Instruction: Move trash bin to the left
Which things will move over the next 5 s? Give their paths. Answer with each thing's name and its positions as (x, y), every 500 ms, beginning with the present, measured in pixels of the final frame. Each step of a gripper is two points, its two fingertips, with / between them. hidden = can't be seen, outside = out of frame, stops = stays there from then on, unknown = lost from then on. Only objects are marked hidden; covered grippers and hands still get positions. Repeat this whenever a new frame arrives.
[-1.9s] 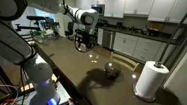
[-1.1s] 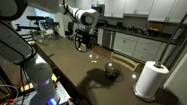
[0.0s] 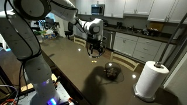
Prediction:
black mesh trash bin: (112, 70) (112, 70) (112, 70) (112, 70) (112, 70) (112, 70) (112, 70) (111, 69) (110, 66) (108, 63) (105, 62)
gripper: (99, 56)/(92, 54) (107, 58)/(99, 56) (108, 60)/(101, 58) (109, 62)/(101, 60) (110, 68)/(102, 65) (107, 69)/(102, 67) (106, 69)/(103, 68) (105, 68)/(105, 68) (106, 65)/(106, 64) (103, 61)/(102, 61) (98, 60)/(98, 60)

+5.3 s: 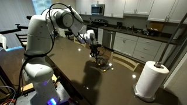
black mesh trash bin: (102, 61) (99, 60) (97, 59) (95, 58) (90, 56) (86, 56) (82, 55) (81, 53) (82, 52) (82, 53) (80, 56)
gripper: (97, 59)/(96, 59) (93, 60)/(93, 60) (91, 60)/(91, 60) (89, 58)/(89, 58) (85, 56)/(85, 56) (82, 56)/(81, 56) (77, 55)/(77, 55) (77, 52)/(77, 52) (79, 52)/(79, 53) (79, 53)/(79, 53) (78, 56)/(78, 56)

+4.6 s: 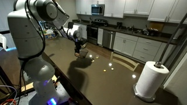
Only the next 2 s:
gripper: (79, 54)/(78, 54) (78, 56)/(78, 56) (80, 54)/(78, 56) (83, 51)/(79, 54) (86, 50)/(82, 52)

